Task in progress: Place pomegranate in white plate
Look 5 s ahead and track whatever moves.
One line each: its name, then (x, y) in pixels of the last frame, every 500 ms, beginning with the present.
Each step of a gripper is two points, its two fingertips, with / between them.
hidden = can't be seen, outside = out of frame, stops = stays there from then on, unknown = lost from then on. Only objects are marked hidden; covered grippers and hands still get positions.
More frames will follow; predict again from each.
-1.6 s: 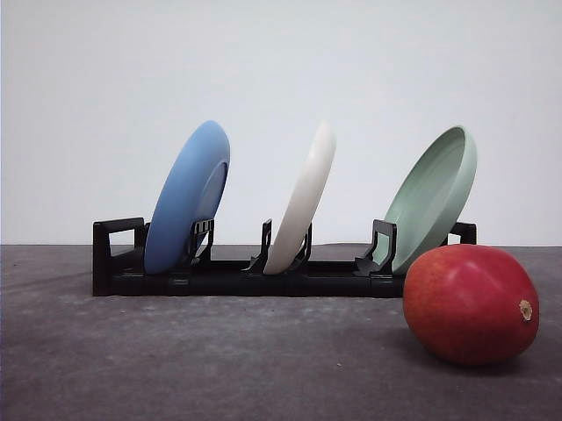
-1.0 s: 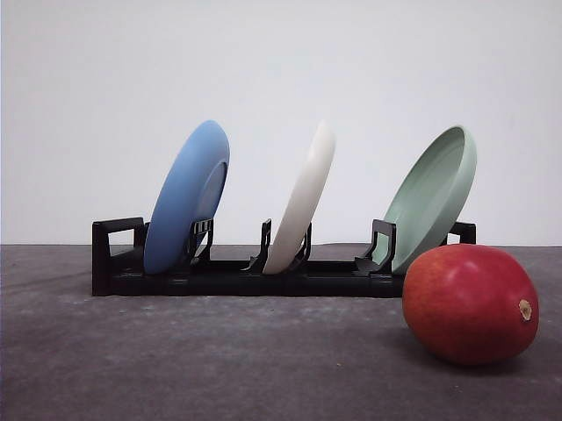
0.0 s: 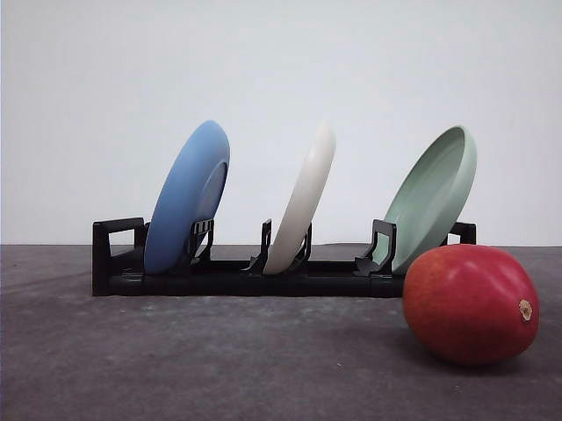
white plate: (300, 198) (300, 198) (300, 198) (300, 198) (300, 198) (300, 198) (303, 169) (277, 70) (209, 45) (152, 132) (124, 316)
left gripper: outside outside outside (259, 89)/(320, 32) (284, 122)/(333, 90) (312, 157)/(348, 151) (315, 113)/(341, 113) (316, 48)/(340, 51) outside (208, 86)/(222, 107) (166, 328)/(188, 351)

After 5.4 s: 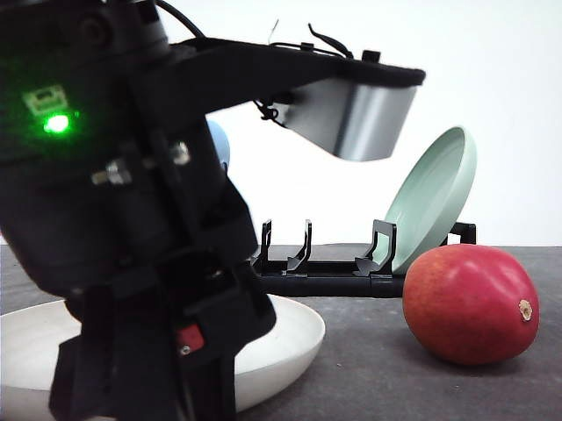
red pomegranate: (471, 304) (471, 304) (471, 304) (471, 304) (471, 304) (402, 288) (231, 246) (186, 266) (173, 301) stops
left gripper: (180, 403)/(211, 419) (245, 323)/(278, 337) outside outside outside outside outside outside outside outside outside
right gripper: outside outside (526, 57)/(560, 118) (463, 142)/(539, 195) (416, 264)/(527, 291) (346, 293)/(456, 303) (173, 248)/(283, 268) (117, 271)/(241, 291) (90, 311)/(231, 329) (104, 274)/(237, 281) outside

